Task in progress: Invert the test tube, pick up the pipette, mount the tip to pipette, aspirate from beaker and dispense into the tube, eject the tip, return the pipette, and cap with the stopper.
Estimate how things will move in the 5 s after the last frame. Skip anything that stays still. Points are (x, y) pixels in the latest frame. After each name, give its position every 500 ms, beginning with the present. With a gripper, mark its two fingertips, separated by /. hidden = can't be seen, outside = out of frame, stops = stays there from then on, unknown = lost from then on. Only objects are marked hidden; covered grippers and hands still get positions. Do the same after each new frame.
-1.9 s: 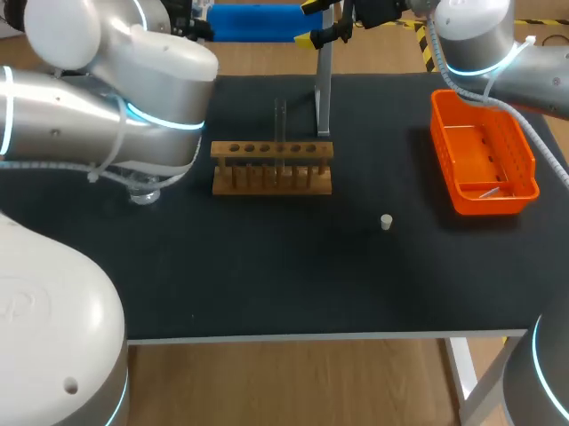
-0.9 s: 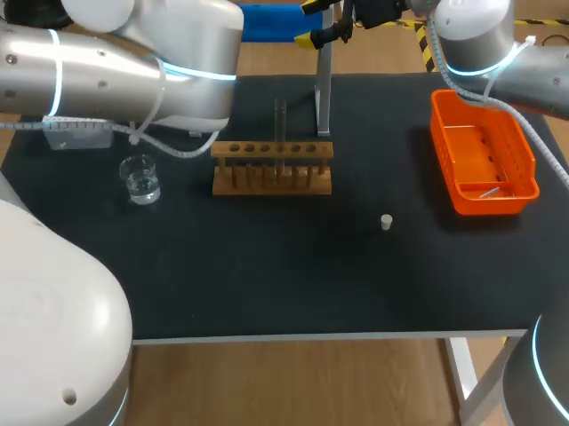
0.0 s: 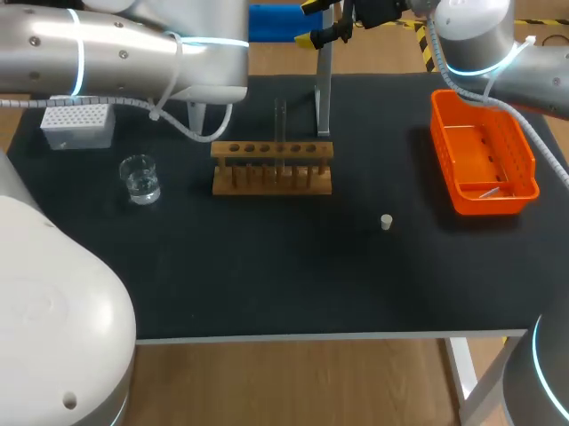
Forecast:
white and blue pipette: hidden hidden hidden (197, 41) (200, 43) (210, 45) (211, 47) hidden hidden (211, 47) (211, 47)
robot's left gripper: (200, 13)/(211, 15) (201, 17)/(212, 19) (198, 17)/(209, 19) (204, 15)/(215, 17) (206, 17)/(218, 20) (195, 19)/(226, 24) (198, 15)/(239, 23) (219, 27)/(258, 42) (241, 45)/(270, 70) (254, 71)/(276, 99) (262, 84)/(282, 113)

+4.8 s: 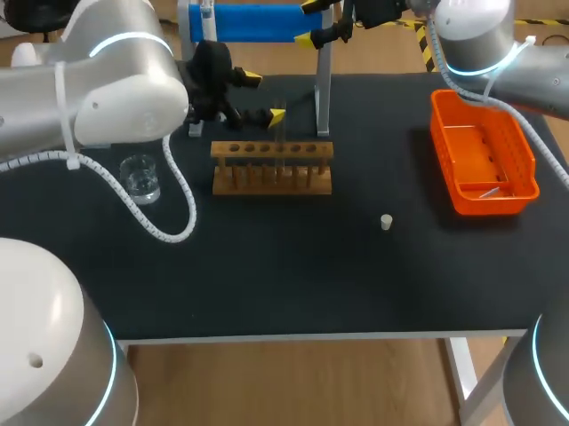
robot's left gripper: (262, 82)/(282, 111) (262, 80)/(282, 110) (267, 84)/(284, 116) (273, 89)/(286, 121) (279, 95)/(287, 125) (279, 96)/(286, 125) (285, 100)/(295, 131) (295, 107)/(303, 137) stops

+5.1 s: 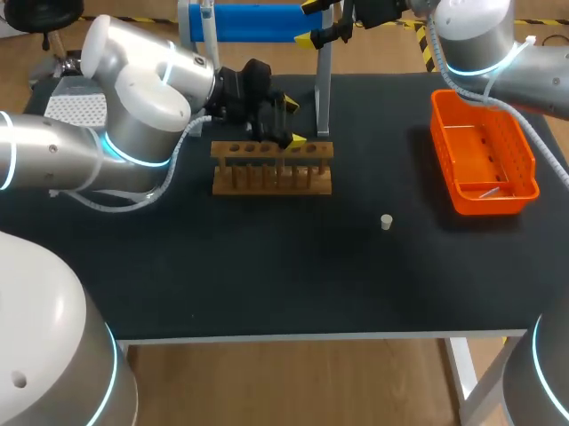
robot's right gripper: (293, 41)/(299, 13) (339, 70)/(345, 40) (401, 131)/(409, 99) (426, 195)/(440, 162) (420, 226)/(437, 193) (406, 232)/(420, 200) (396, 233)/(408, 202) (390, 235)/(401, 204) (381, 235)/(391, 208) (378, 231)/(385, 210) (377, 228)/(383, 213)

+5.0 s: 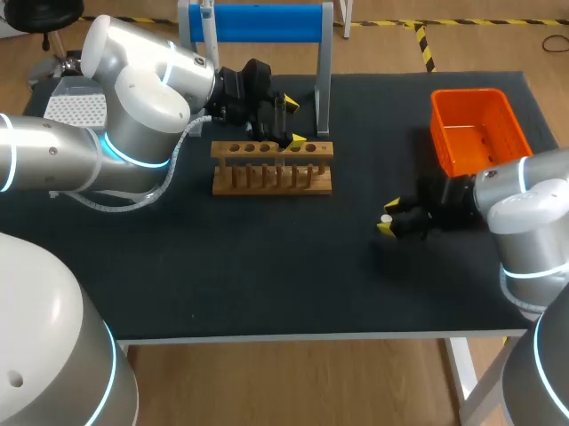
small white stopper: (386, 222) (386, 222) (386, 222) (386, 222) (386, 220) (384, 213) (383, 206) (380, 194) (368, 160) (357, 125) (340, 101)
robot's right gripper: (377, 228)/(383, 213) (378, 227)/(382, 214) (379, 228)/(384, 215) (378, 227)/(383, 215) (379, 227)/(383, 216) (379, 226)/(383, 216) (380, 223)/(382, 218) (376, 194)/(378, 188) (371, 151)/(371, 145) (354, 125)/(354, 118) (338, 103)/(337, 97)

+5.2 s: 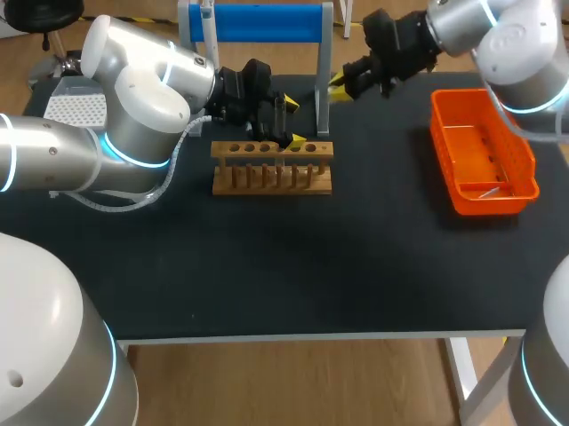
small white stopper: (333, 94) (312, 85) (294, 87) (284, 94) (284, 98) (284, 94) (284, 93) (284, 95) stops
robot's right gripper: (330, 97)/(329, 91) (308, 89)/(307, 83) (292, 90)/(290, 84) (281, 98)/(279, 92) (280, 102)/(279, 96) (279, 95)/(278, 89) (280, 96)/(278, 90) (279, 98)/(278, 92) (276, 99)/(275, 93) (276, 101)/(275, 95) (275, 95)/(274, 89)

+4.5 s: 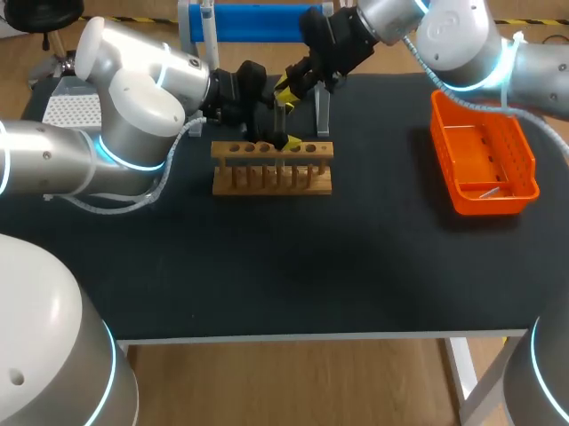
robot's right gripper: (276, 101)/(275, 95) (275, 95)/(274, 89) (275, 100)/(274, 94) (276, 107)/(275, 101) (289, 115)/(287, 88) (304, 106)/(302, 78) (299, 86)/(299, 84) (285, 86)/(285, 86) (279, 90)/(279, 90) (278, 98)/(278, 98) (280, 99)/(280, 99)

